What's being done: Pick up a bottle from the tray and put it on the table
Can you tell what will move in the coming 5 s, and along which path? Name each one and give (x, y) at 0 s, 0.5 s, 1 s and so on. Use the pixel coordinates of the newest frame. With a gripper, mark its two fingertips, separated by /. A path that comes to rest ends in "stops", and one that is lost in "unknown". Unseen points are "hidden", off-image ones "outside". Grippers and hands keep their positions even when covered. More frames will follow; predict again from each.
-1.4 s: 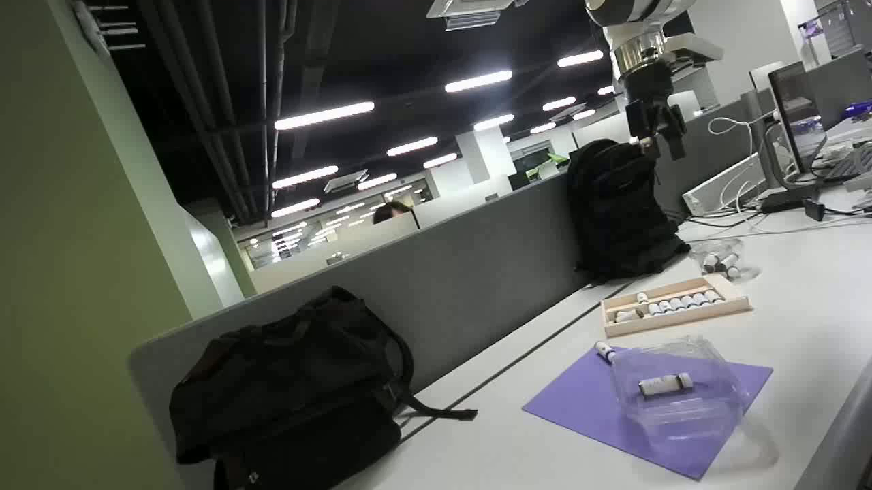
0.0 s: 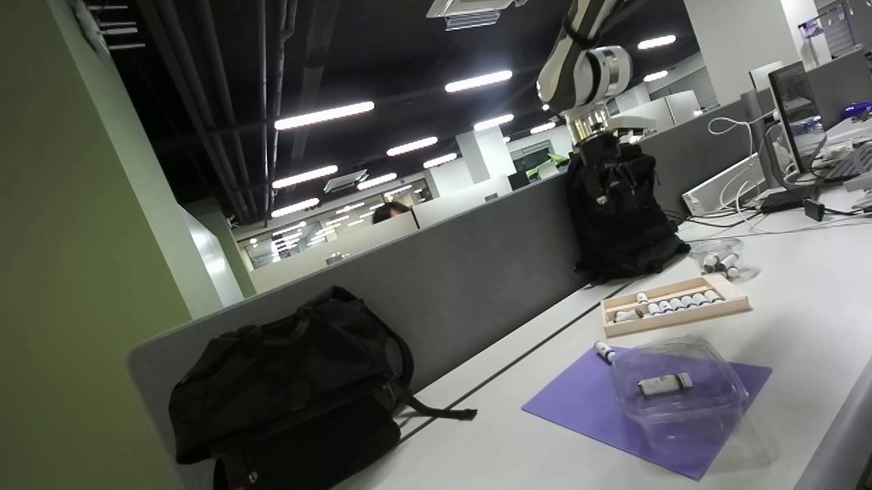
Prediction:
small white bottle: (625, 313) (625, 313) (625, 313) (625, 313) (625, 313) (625, 313) (625, 313) (623, 308) (617, 291) (594, 299) (595, 337)
black robot gripper: (614, 215)/(642, 211) (609, 241)/(634, 233) (609, 241)/(632, 233) (617, 265)/(636, 256) (624, 289)/(641, 279) (629, 308)/(642, 296) (632, 315)/(641, 307) (632, 311)/(638, 306) (624, 291)/(630, 287) (603, 296)/(609, 292) (605, 332)/(613, 327)

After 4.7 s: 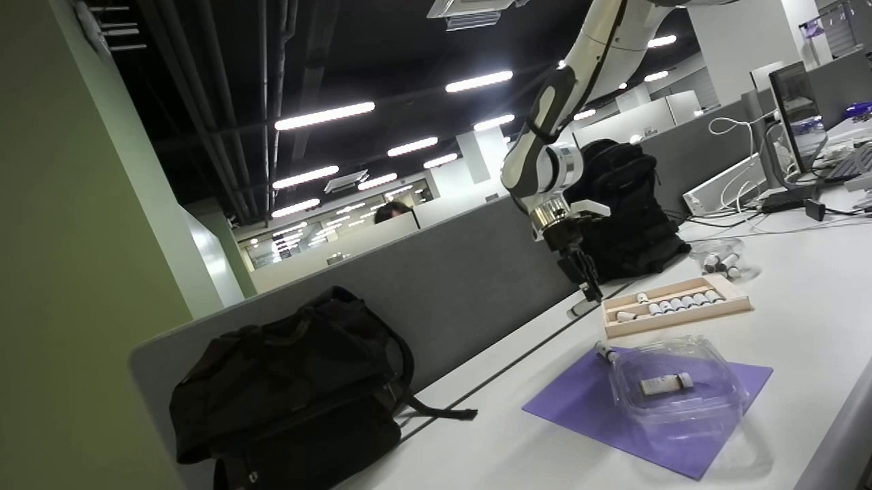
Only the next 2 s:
small white bottle: (583, 308) (601, 351) (618, 358) (635, 362) (650, 366)
black robot gripper: (593, 304)/(599, 299) (612, 346)/(620, 340) (628, 353)/(636, 348) (644, 359)/(652, 353) (658, 363)/(666, 358)

